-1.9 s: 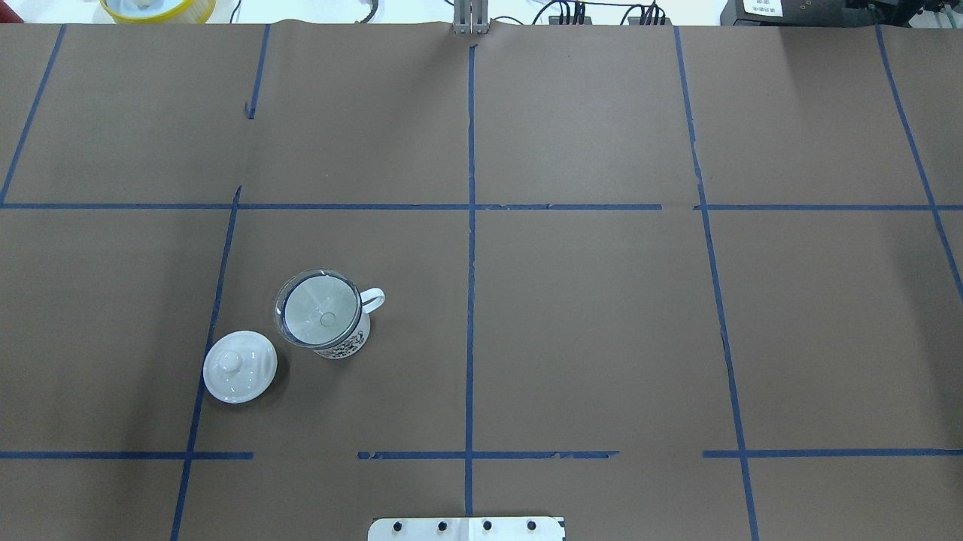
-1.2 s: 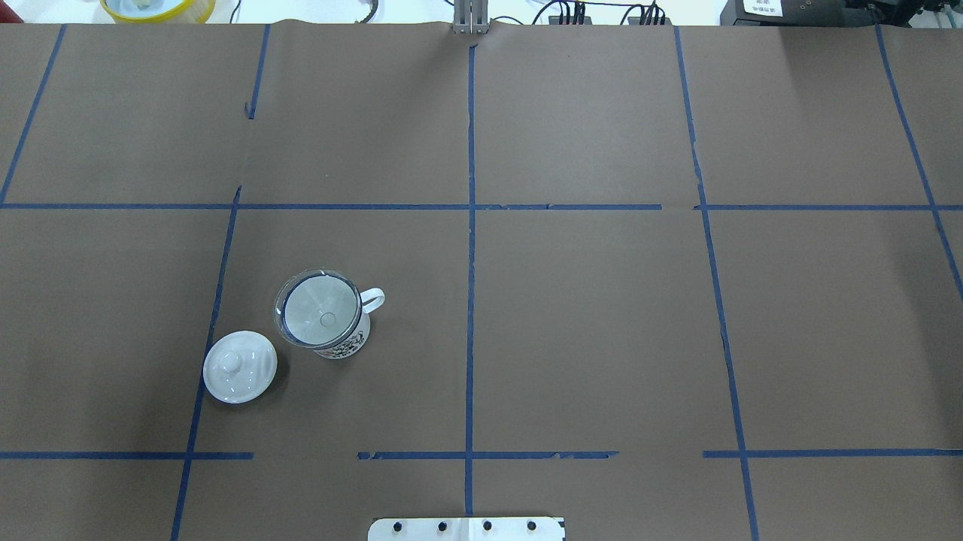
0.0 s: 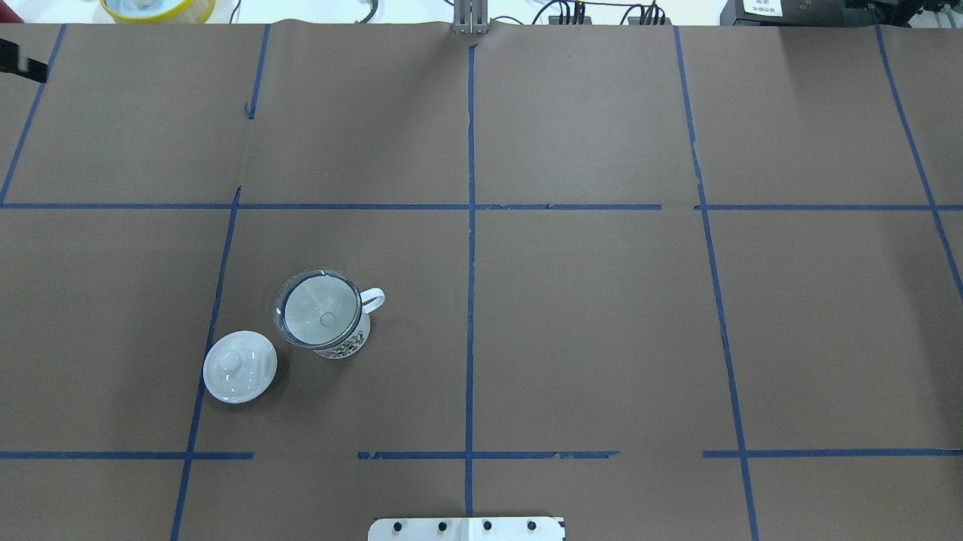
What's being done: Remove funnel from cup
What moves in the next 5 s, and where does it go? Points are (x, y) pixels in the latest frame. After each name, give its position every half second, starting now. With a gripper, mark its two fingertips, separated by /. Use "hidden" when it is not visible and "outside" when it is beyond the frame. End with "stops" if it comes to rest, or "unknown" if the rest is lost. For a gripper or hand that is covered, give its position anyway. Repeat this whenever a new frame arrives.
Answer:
clear glass funnel: (319, 310) (319, 310) (319, 310) (319, 310) (319, 310) (317, 311) (316, 311) (316, 311) (312, 313) (291, 294) (286, 216)
robot's left gripper: (42, 100)/(94, 99) (207, 176)/(262, 166) (291, 236)/(352, 225) (314, 282)/(373, 276) (332, 295)/(364, 292) (343, 300)/(358, 298) (348, 302)/(360, 301) (350, 305)/(361, 305) (348, 306)/(351, 306) (336, 286)/(340, 286) (321, 184)/(324, 182)

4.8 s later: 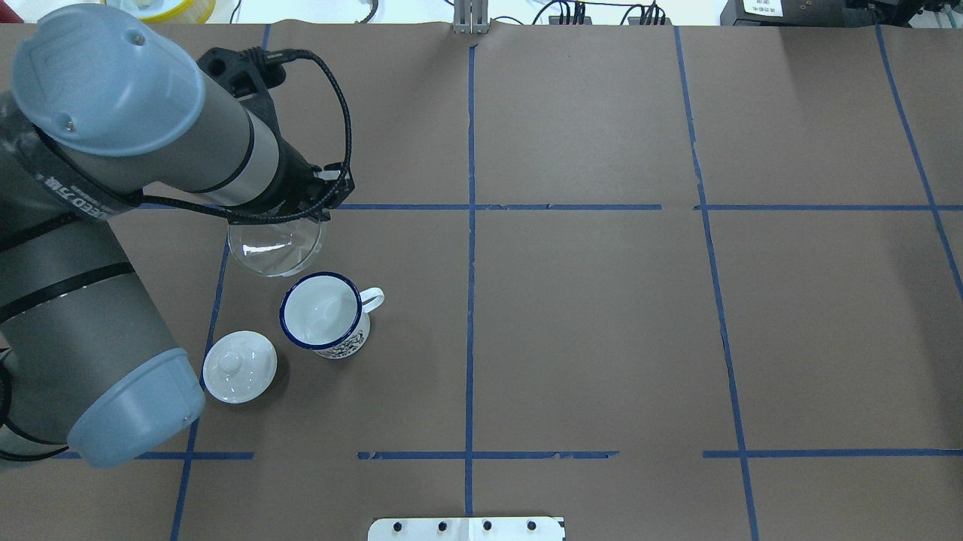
clear glass funnel: (277, 239) (307, 162) (322, 119) (320, 117) (318, 120) (316, 121) stops
robot's left gripper: (320, 217)/(323, 216) (336, 113)/(338, 111) (322, 81)/(323, 79) (308, 89)/(309, 87) (305, 96)/(309, 88) (300, 101)/(318, 72) (279, 121)/(314, 93) (199, 179)/(250, 164) (154, 268)/(214, 261) (182, 312)/(243, 310) (200, 329)/(252, 328)

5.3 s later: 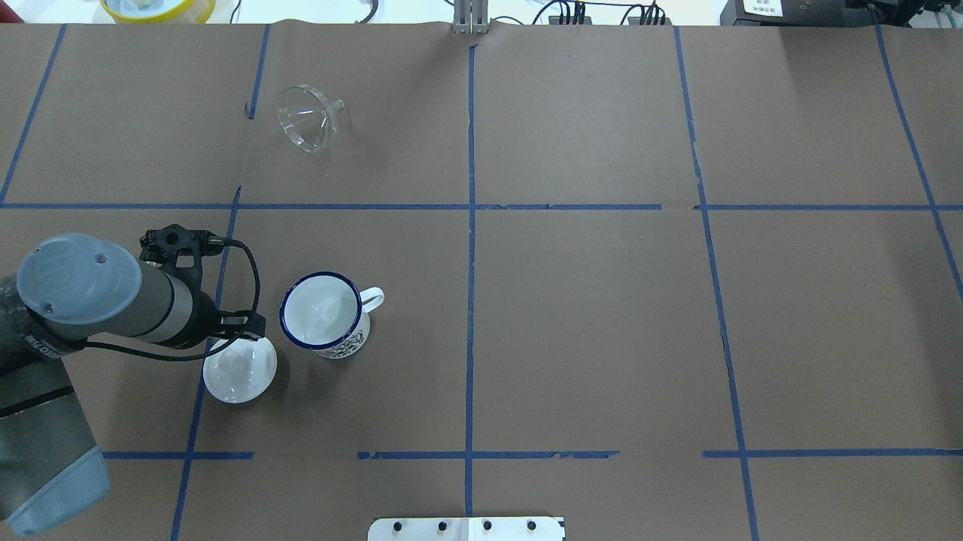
white lid with knob: (239, 367) (239, 367) (239, 367) (239, 367) (239, 367) (239, 367) (239, 367) (239, 367) (241, 364) (227, 352) (230, 333)
robot's left gripper: (200, 337)/(253, 337) (196, 351)/(247, 352) (200, 364)/(248, 364) (208, 370)/(251, 369) (213, 369)/(249, 368) (215, 367)/(253, 366) (216, 366)/(251, 365) (218, 364)/(249, 363) (222, 362)/(244, 361) (197, 340)/(221, 338) (230, 314)/(257, 311)

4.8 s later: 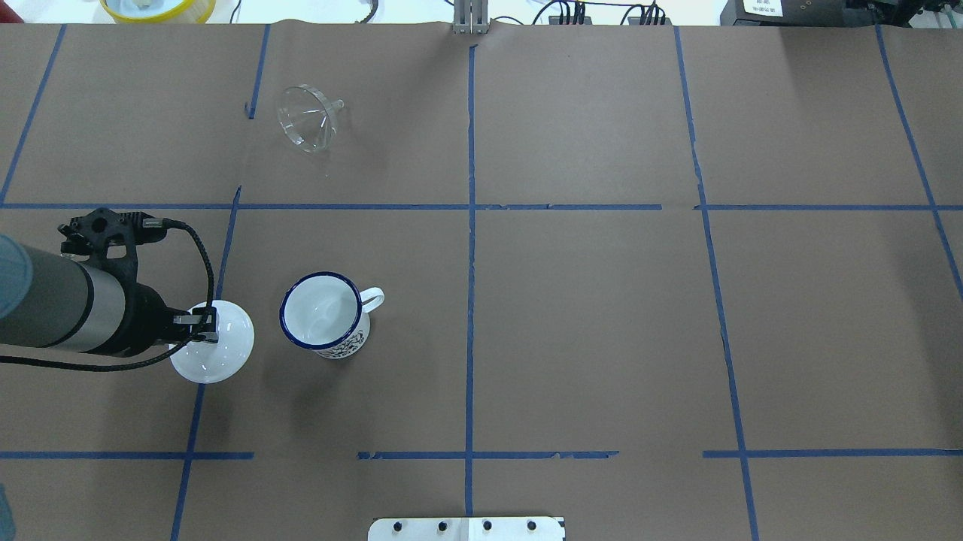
white lid with knob: (211, 341) (276, 314) (308, 302) (313, 303) (315, 304) stops
robot's left gripper: (203, 327)/(230, 324) (272, 299)/(299, 296) (290, 294)/(315, 291) (294, 295)/(319, 292) (295, 296)/(320, 293) (296, 298)/(320, 295) (299, 304)/(323, 301) (299, 305)/(324, 302) (277, 305)/(340, 298) (235, 262)/(302, 262) (24, 168)/(93, 180)

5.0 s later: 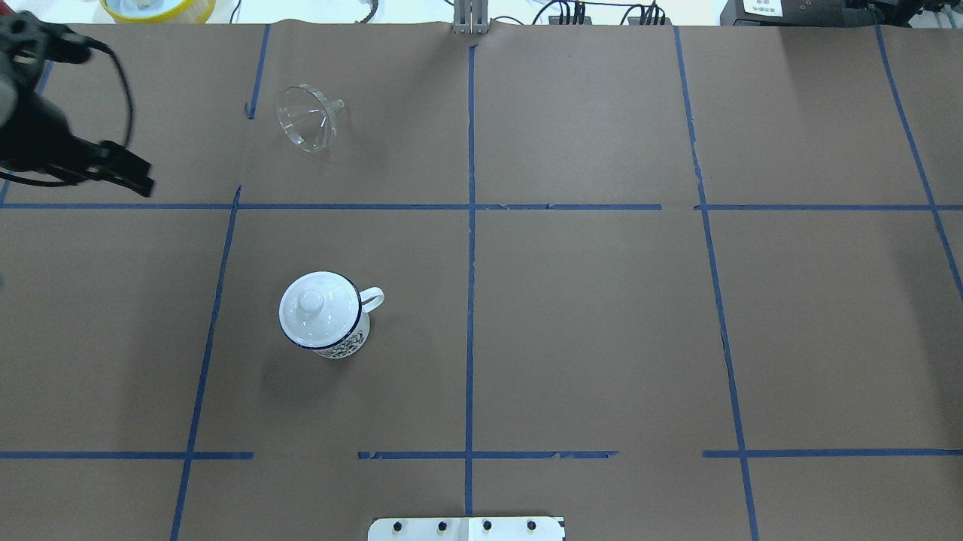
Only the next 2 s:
robot's left gripper: (31, 169)/(99, 181) outside outside stops

